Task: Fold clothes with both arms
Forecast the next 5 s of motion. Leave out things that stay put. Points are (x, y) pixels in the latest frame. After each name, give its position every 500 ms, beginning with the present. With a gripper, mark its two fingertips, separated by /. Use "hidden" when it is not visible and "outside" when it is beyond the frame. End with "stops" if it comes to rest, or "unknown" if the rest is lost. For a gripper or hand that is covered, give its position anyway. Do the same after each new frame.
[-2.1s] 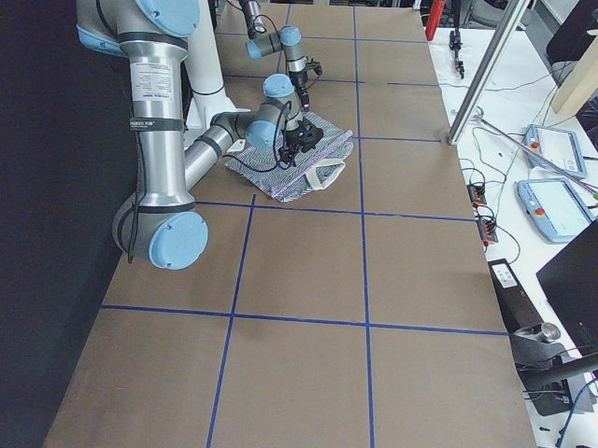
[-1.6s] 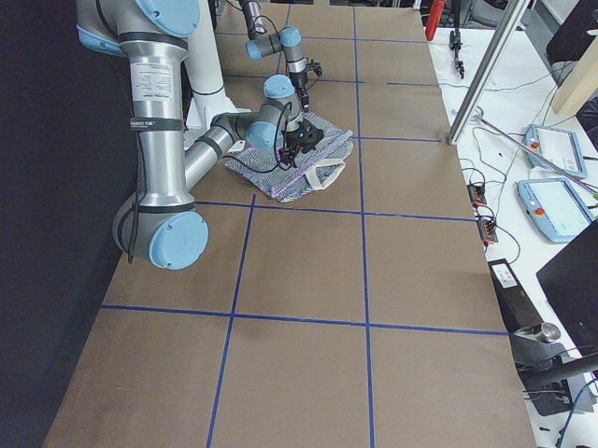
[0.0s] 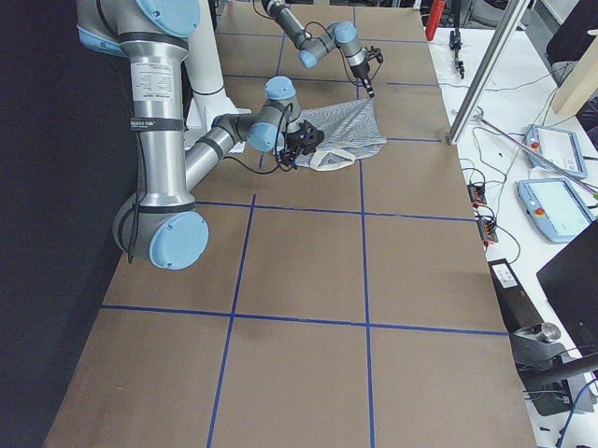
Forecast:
robot's left gripper: (373, 98)/(373, 98) (397, 92)/(398, 94) (380, 73)/(382, 78) (369, 67)/(371, 72) (368, 68)/(370, 72) (368, 68)/(370, 72) stops
robot's right gripper: (313, 152)/(296, 168) (313, 148)/(296, 165) (316, 137)/(301, 153) (305, 125)/(296, 140) (296, 127)/(293, 139) (293, 127)/(292, 139) (293, 130)/(292, 141) (292, 139)/(292, 149) (293, 153)/(295, 164) (297, 141)/(300, 152) (304, 134)/(306, 145)

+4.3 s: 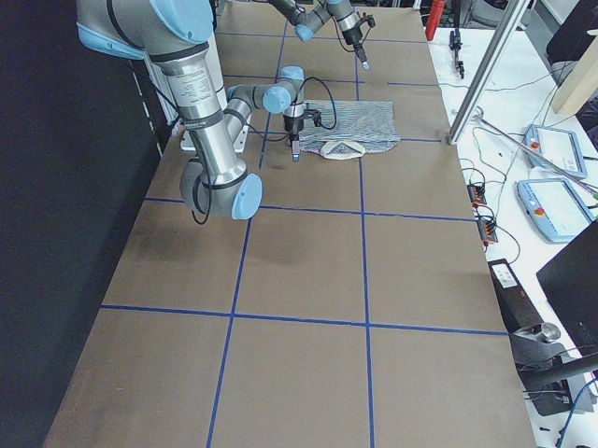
robot's left gripper: (365, 67)/(367, 71) (364, 66)/(366, 70) (364, 66)/(365, 70) (363, 66)/(365, 70) (363, 66)/(365, 70) (359, 64)/(361, 67) (355, 60)/(356, 63) stops
robot's right gripper: (293, 151)/(295, 162) (302, 134)/(304, 145) (305, 136)/(306, 147) (310, 142)/(312, 152) (315, 153)/(318, 164) (326, 142)/(328, 153) (334, 132)/(336, 143) (329, 133)/(330, 144) (328, 136)/(330, 147) (334, 143)/(337, 154) (336, 158)/(340, 170)

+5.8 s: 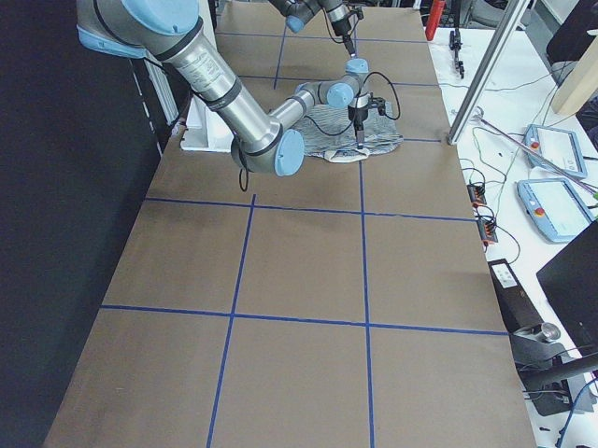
robot's right gripper: (357, 137)/(360, 149) (364, 137)/(366, 149) (382, 149)/(385, 161) (373, 139)/(372, 154) (336, 132)/(327, 147) (315, 141)/(305, 152) (311, 144)/(301, 154) (309, 144)/(299, 154) (306, 146)/(298, 154) (304, 147)/(297, 155) (301, 149)/(298, 152)

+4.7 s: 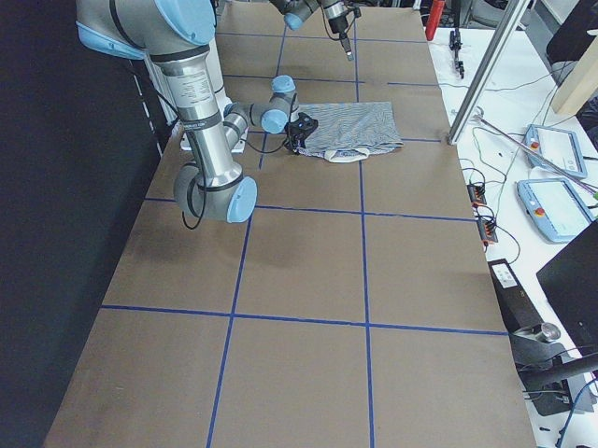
robot's left gripper: (350, 59)/(351, 62) (350, 59)/(351, 62) (349, 59)/(351, 62) (335, 67)/(338, 68) (305, 88)/(309, 90) (287, 100)/(291, 104) (282, 104)/(285, 108) (281, 106)/(283, 109) (281, 107)/(282, 109) (281, 108)/(282, 109) (279, 102)/(279, 102)
robot's right gripper: (303, 148)/(297, 154) (300, 149)/(299, 150) (299, 146)/(299, 146) (290, 139)/(290, 139) (287, 139)/(286, 140) (286, 140)/(286, 140) stops

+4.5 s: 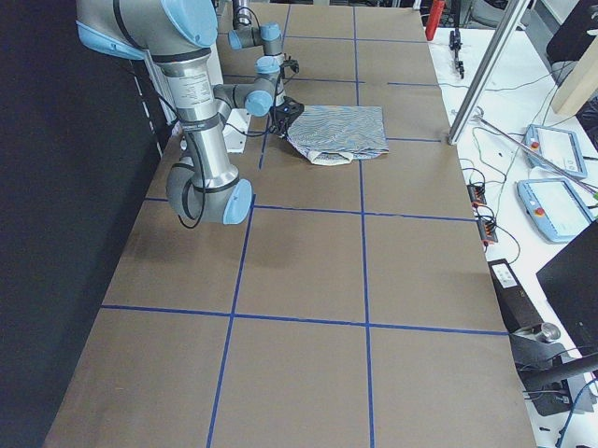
robot's left gripper: (281, 108)/(282, 109) (279, 100)/(279, 100) (284, 80)/(284, 80) (318, 84)/(318, 84) (349, 97)/(349, 97) (370, 97)/(372, 100) (364, 96)/(365, 98) (346, 120)/(346, 120) (346, 128)/(346, 128) (355, 129)/(355, 129) (377, 119)/(377, 119)
robot's right gripper: (286, 139)/(286, 139) (281, 138)/(280, 138) (277, 128)/(277, 128) (319, 125)/(318, 125) (351, 140)/(351, 140) (381, 141)/(371, 152) (382, 141)/(369, 156) (379, 144)/(366, 160) stops

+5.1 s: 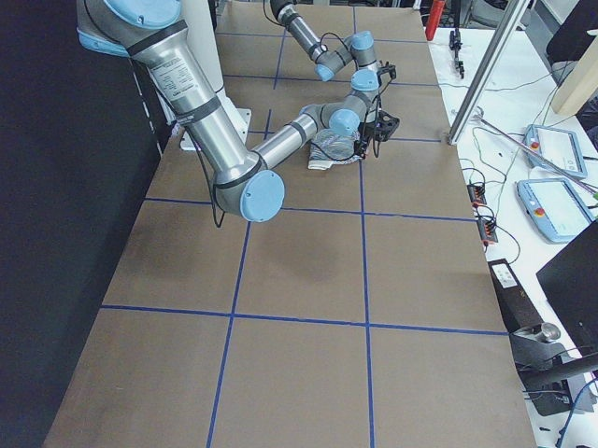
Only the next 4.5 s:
robot's left gripper: (380, 117)/(380, 117) (380, 105)/(380, 105) (376, 65)/(376, 65) (385, 18)/(385, 18) outside outside/(338, 3) outside/(335, 4) outside/(331, 3) stops
robot's right gripper: (376, 141)/(363, 158) (373, 141)/(360, 158) (374, 174)/(365, 194) (382, 227)/(380, 254) (362, 260)/(364, 291) (343, 273)/(347, 305) (343, 278)/(346, 310) (347, 276)/(351, 307) (347, 272)/(352, 303) (346, 271)/(351, 303)

